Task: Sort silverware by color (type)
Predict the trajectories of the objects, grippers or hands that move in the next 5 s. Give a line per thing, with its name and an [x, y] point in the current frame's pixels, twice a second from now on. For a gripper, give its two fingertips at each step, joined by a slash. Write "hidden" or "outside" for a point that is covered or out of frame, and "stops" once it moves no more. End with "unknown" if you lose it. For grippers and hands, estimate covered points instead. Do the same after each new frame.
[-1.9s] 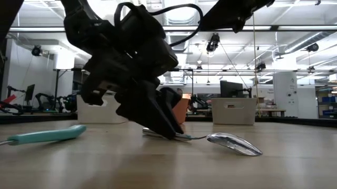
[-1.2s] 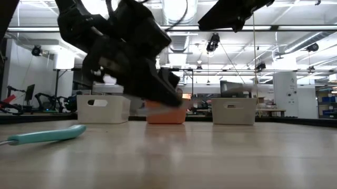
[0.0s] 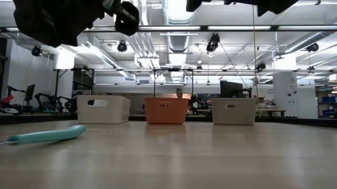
shiny silver spoon: [108, 3] [115, 5] [123, 6] [131, 7] [160, 24] [171, 50] [161, 57] [158, 56] [157, 56] [156, 56] hidden
robot's left gripper: outside outside outside outside [152, 11]/outside [153, 48]/[155, 43] [155, 57]/[160, 56] [155, 57]/[158, 57] [157, 58]/[157, 58] [150, 59]/[150, 59] [108, 78]/[108, 78]
robot's right gripper: outside outside outside outside [153, 8]/[153, 8] [174, 41]/[174, 41] [163, 46]/[163, 46] [160, 42]/[160, 42] [160, 42]/[161, 43] [165, 39]/[170, 44] [188, 44]/[194, 47]

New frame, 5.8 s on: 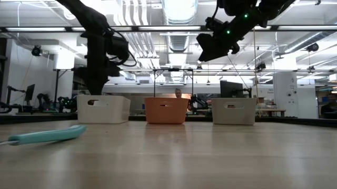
robot's left gripper: [94, 100]/[95, 100] [94, 104]/[96, 104] [99, 99]/[101, 100] [125, 78]/[127, 77] [113, 74]/[113, 73] [88, 78]/[86, 78] [82, 62]/[81, 61] [85, 56]/[85, 55] [95, 34]/[96, 34] [95, 36]/[96, 35] [98, 22]/[99, 22]
robot's right gripper: [199, 60]/[204, 60] [199, 60]/[204, 60] [199, 60]/[203, 60] [188, 65]/[192, 68] [161, 69]/[166, 72] [132, 63]/[136, 66] [113, 66]/[118, 69] [70, 61]/[73, 64] [57, 93]/[60, 93] [71, 117]/[73, 116] [92, 129]/[92, 126]

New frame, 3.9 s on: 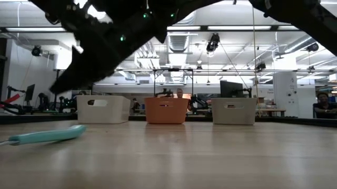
teal-handled spoon: [43, 136] [43, 136] [43, 136] [45, 136] [49, 135] [55, 135] [60, 135] [60, 135] [60, 135] [58, 134] [50, 131]
robot's left gripper: [94, 37]/[95, 36] [94, 36]/[96, 36] [98, 23]/[99, 23] stops
robot's right gripper: [55, 84]/[58, 84] [67, 111]/[70, 110] [91, 129]/[92, 126] [75, 102]/[77, 101] [49, 113]/[53, 113] [88, 133]/[89, 133] [128, 124]/[128, 123] [99, 103]/[99, 102] [85, 111]/[83, 113] [86, 128]/[81, 128] [96, 135]/[93, 129]

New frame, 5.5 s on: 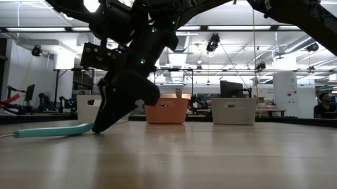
teal-handled spoon: [48, 132] [48, 132] [48, 132] [42, 128] [41, 128] [58, 126] [78, 123] [87, 119] [92, 113] [113, 95] [155, 77]
robot's right gripper: [101, 140]/[101, 139] [116, 126]/[116, 126] [80, 113]/[79, 110] [64, 132]/[63, 128] [70, 139]/[71, 138] [80, 126]/[81, 127] [113, 120]/[115, 120] [111, 116]/[114, 116] [112, 114]/[114, 114] [132, 88]/[134, 89] [167, 71]/[169, 71]

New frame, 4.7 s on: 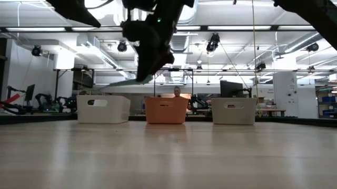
teal-handled spoon: [122, 83] [176, 73] [222, 69] [239, 80] [235, 93] [234, 98] [234, 104] hidden hidden hidden hidden
robot's right gripper: [141, 79]/[143, 80] [188, 64]/[189, 63] [229, 69]/[232, 69] [245, 77]/[248, 78] [238, 94]/[241, 93] [238, 97]/[242, 96] [243, 103]/[247, 102] [241, 103]/[245, 102] [239, 103]/[244, 102] [233, 94]/[237, 93] [217, 71]/[219, 71]

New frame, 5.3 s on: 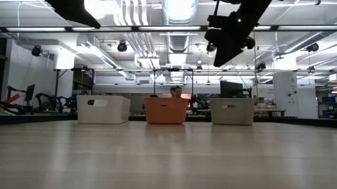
robot's left gripper: [98, 25]/[99, 26] [98, 25]/[99, 26] [98, 25]/[99, 26] [87, 41]/[88, 41] [76, 48]/[76, 47] [74, 46]/[74, 44] [75, 57]/[77, 55] [74, 79]/[76, 77] [76, 78]/[77, 77] [80, 61]/[81, 58] [87, 26]/[89, 22]
robot's right gripper: [215, 66]/[216, 66] [216, 63]/[217, 64] [227, 60]/[228, 61] [245, 53]/[245, 54] [257, 48]/[257, 49] [260, 54]/[260, 55] [260, 62]/[260, 62] [259, 65]/[260, 65] [258, 59]/[259, 60] stops

